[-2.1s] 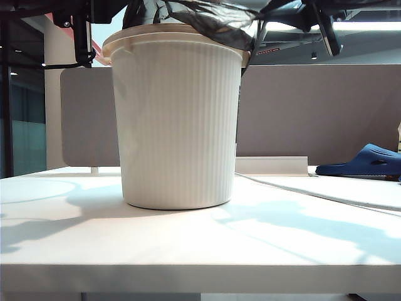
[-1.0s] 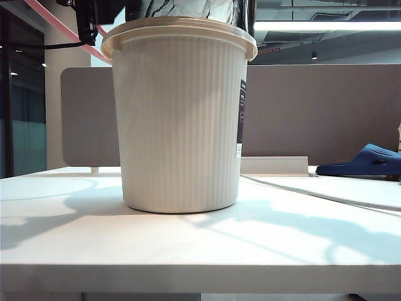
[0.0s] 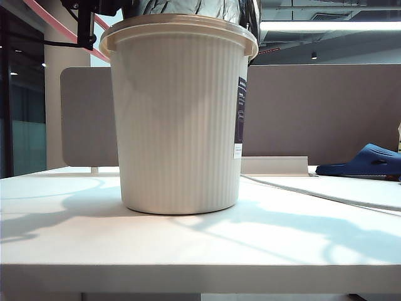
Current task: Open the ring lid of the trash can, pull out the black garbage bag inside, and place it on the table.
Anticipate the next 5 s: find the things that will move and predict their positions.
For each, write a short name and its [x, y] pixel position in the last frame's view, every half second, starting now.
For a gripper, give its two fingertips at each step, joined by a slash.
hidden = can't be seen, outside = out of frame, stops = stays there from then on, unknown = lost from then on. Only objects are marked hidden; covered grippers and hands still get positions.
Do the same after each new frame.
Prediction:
black garbage bag: [185, 74] [185, 72] [186, 67] [187, 61] [189, 55] [190, 48] [190, 38] [190, 28] [189, 21] [189, 17] [188, 14]

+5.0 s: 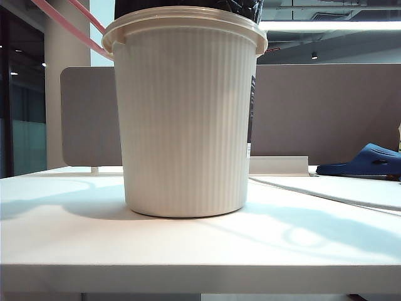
black garbage bag: [189, 14] [183, 9] [175, 4] [167, 2] [170, 1] [187, 0] [213, 0] [233, 0] [247, 0] [262, 0] [305, 0]

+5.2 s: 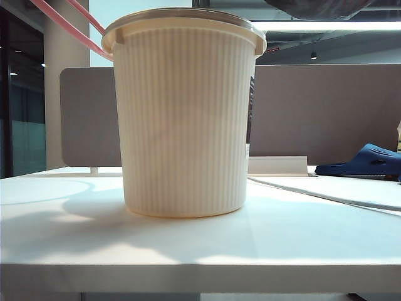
black garbage bag: [319, 0] [339, 3] [347, 13] [348, 25] [348, 54] [359, 79] [353, 91] [356, 101] [354, 107] [349, 112] [347, 114]
robot's right gripper: outside outside outside outside outside outside outside outside outside [363, 17]/[363, 17] [362, 19]/[363, 19]

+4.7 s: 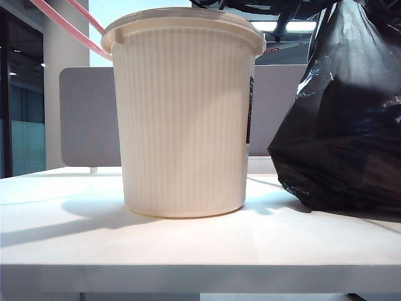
black garbage bag: [348, 113] [347, 115] [345, 115] [344, 115] [343, 114] [342, 112] [341, 113] [341, 124] stops
robot's left gripper: outside outside [343, 15]/outside outside [323, 18]/outside [323, 7]/outside [311, 13]/outside outside outside outside outside
robot's right gripper: [362, 19]/[363, 20] [360, 18]/[361, 19] [356, 19]/[365, 26] [355, 9]/[368, 20] [357, 3]/[371, 13] outside outside outside outside stops

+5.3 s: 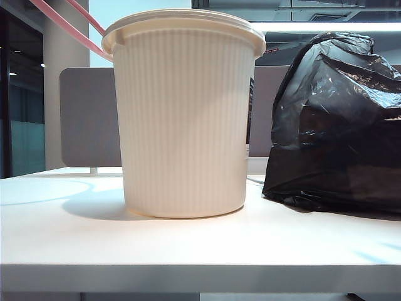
robot's left gripper: outside outside outside outside outside outside outside [85, 4]/[86, 2] [84, 30]/[85, 28] [84, 47]/[85, 45] [83, 74]/[83, 72]

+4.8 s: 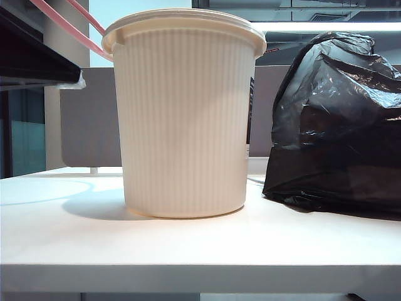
robot's left gripper: [83, 65]/[84, 63] [82, 82]/[83, 80] [79, 110]/[80, 109] [78, 125]/[79, 125] [72, 166]/[72, 165] [68, 177]/[68, 176] [57, 200]/[58, 200] [57, 200]/[58, 200] [56, 194]/[56, 194] [13, 137]/[15, 136] outside

